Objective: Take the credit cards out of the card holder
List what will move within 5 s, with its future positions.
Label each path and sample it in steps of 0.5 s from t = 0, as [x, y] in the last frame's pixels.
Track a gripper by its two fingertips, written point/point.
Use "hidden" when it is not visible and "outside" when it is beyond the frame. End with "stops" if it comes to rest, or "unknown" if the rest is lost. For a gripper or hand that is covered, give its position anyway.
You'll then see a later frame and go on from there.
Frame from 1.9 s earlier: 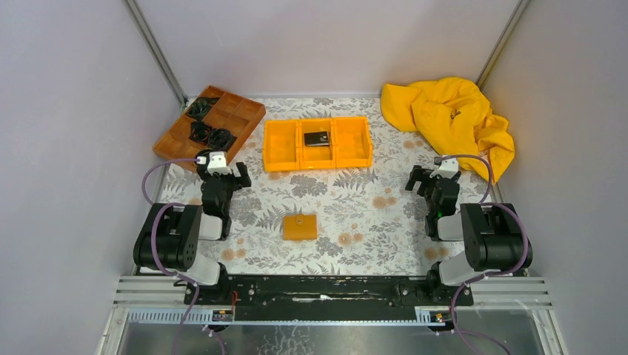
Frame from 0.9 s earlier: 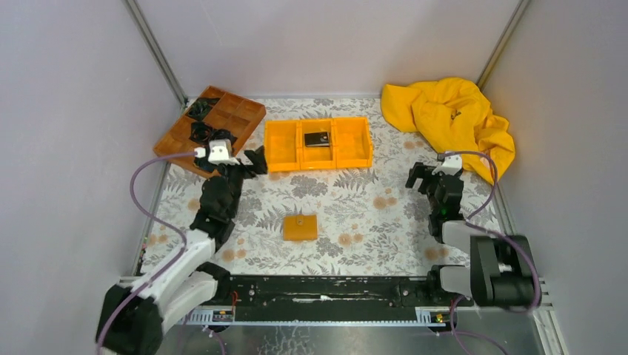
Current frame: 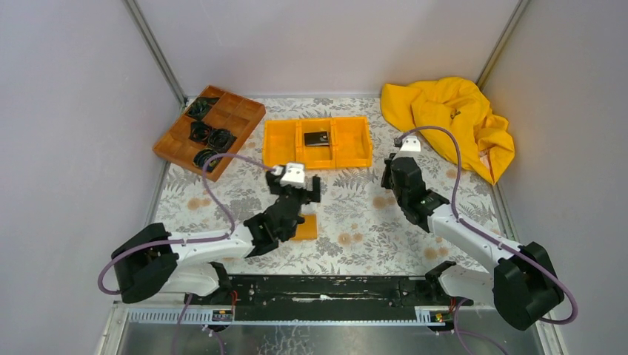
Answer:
robot's left gripper: [287, 172]/[316, 175] [272, 163]/[302, 160] [292, 171]/[319, 172] [306, 184]/[308, 184] [287, 185]/[311, 187] [278, 182]/[299, 179] [280, 185]/[304, 181] [275, 185]/[299, 179] [276, 186]/[300, 180] [277, 186]/[301, 181] [270, 186]/[294, 178]
robot's right gripper: [387, 168]/[387, 168] [390, 171]/[390, 171] [376, 173]/[389, 173] [342, 182]/[351, 182] [320, 205]/[333, 198] [311, 216]/[326, 208] [312, 215]/[321, 211] [311, 220]/[314, 219] [315, 216]/[315, 216] [316, 213]/[321, 213] [300, 225]/[316, 215]

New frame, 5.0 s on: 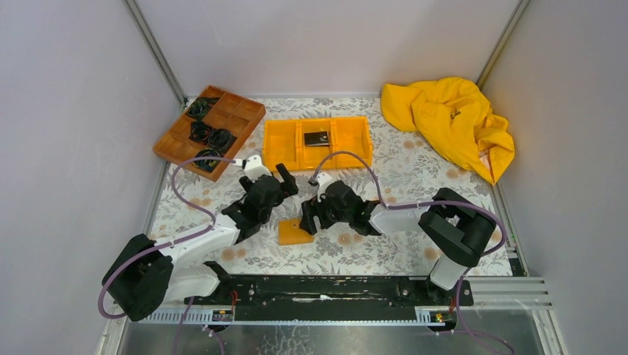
orange card holder: [295, 231] [286, 240] [286, 241] [287, 236] [305, 211] stops
robot's left gripper: [269, 186]/[293, 178] [260, 189]/[282, 177] [260, 189]/[283, 178] [259, 189]/[282, 177] [258, 188]/[280, 176] [260, 190]/[282, 179] [265, 191]/[284, 181] [273, 191]/[291, 183] [287, 203]/[306, 195] [285, 200]/[305, 192] [293, 193]/[293, 193]
robot's right gripper: [301, 225]/[317, 214] [290, 239]/[305, 219] [288, 250]/[301, 225] [287, 249]/[299, 227] [305, 220]/[318, 209] [305, 225]/[325, 211] [320, 211]/[331, 205] [332, 201]/[333, 201] [329, 204]/[330, 204] [323, 212]/[323, 212] [324, 209]/[332, 206]

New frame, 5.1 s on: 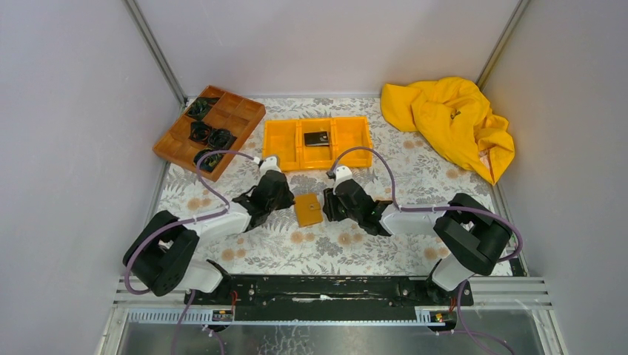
robot's left gripper: [293, 195]/[293, 195] [301, 197]/[301, 197] [306, 195]/[306, 195] stops
robot's right gripper: [324, 209]/[332, 205] [314, 215]/[324, 208] [307, 214]/[324, 203] [305, 205]/[322, 195] [313, 200]/[325, 194] [315, 199]/[321, 196] [316, 196]/[321, 195] [320, 194]/[322, 194] [322, 196]/[328, 195] [317, 202]/[328, 198] [317, 196]/[333, 190]

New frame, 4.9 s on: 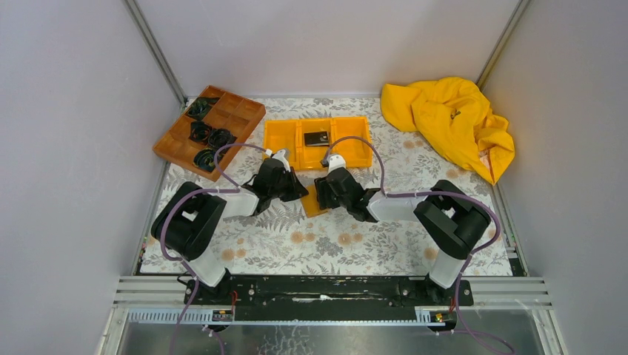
robot's left gripper: [307, 191]/[307, 191] [307, 191]/[307, 191] [307, 191]/[307, 191] [307, 191]/[307, 191] [308, 191]/[308, 191] [308, 192]/[308, 192] [302, 197]/[302, 197] [301, 180]/[304, 180] [276, 171]/[291, 169] [278, 183]/[291, 181] [278, 185]/[292, 183]
robot's right gripper: [318, 198]/[333, 192] [315, 195]/[331, 189] [315, 194]/[322, 191] [317, 192]/[317, 192] [321, 190]/[321, 190] [336, 189]/[336, 189] [338, 192]/[347, 191] [330, 193]/[339, 190] [322, 199]/[333, 193] [312, 206]/[326, 199] [313, 206]/[319, 203]

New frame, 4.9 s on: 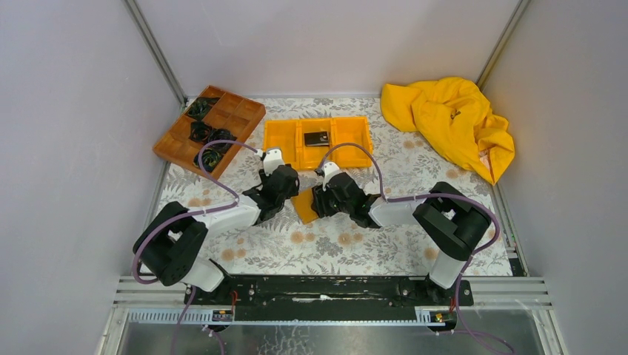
orange card holder: [307, 206] [304, 207] [303, 211] [304, 223] [307, 222] [319, 209] [332, 195] [328, 199] [321, 205] [321, 211] [331, 216]
robot's left gripper: [278, 185]/[292, 183] [284, 184]/[287, 184] [294, 194]/[294, 194] [298, 206]/[298, 206] [293, 198]/[293, 198] [292, 201]/[292, 201] [300, 195]/[300, 195] [295, 194]/[296, 194] [295, 195]/[295, 195] [306, 203]/[306, 203] [319, 207]/[319, 207]
robot's right gripper: [312, 207]/[321, 202] [312, 207]/[319, 203] [310, 211]/[321, 205] [308, 214]/[313, 211] [312, 210]/[312, 210] [325, 199]/[325, 199] [338, 186]/[338, 186] [333, 181]/[333, 181] [325, 190]/[325, 190] [327, 198]/[331, 196] [328, 206]/[339, 201]

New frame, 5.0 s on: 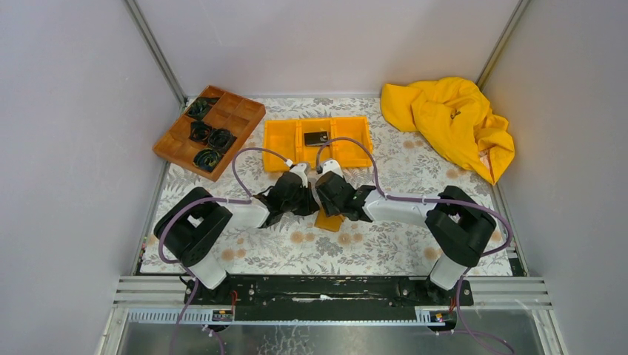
orange card holder: [331, 216] [331, 215] [330, 215] [330, 215] [330, 215] [337, 213] [351, 219] [340, 222] [343, 226] [350, 228] [358, 229]
robot's left gripper: [319, 207]/[319, 207] [319, 207]/[319, 207] [316, 206]/[316, 206] [314, 203]/[314, 203] [314, 201]/[314, 201] [313, 199]/[313, 199] [309, 196]/[309, 196] stops
robot's right gripper: [328, 206]/[339, 201] [335, 203]/[356, 199] [339, 210]/[357, 207] [335, 209]/[350, 204] [335, 212]/[347, 209] [348, 212]/[348, 212] [354, 200]/[354, 200] [344, 203]/[344, 203] [346, 204]/[346, 204] [374, 220]/[374, 220] [392, 229]/[392, 229]

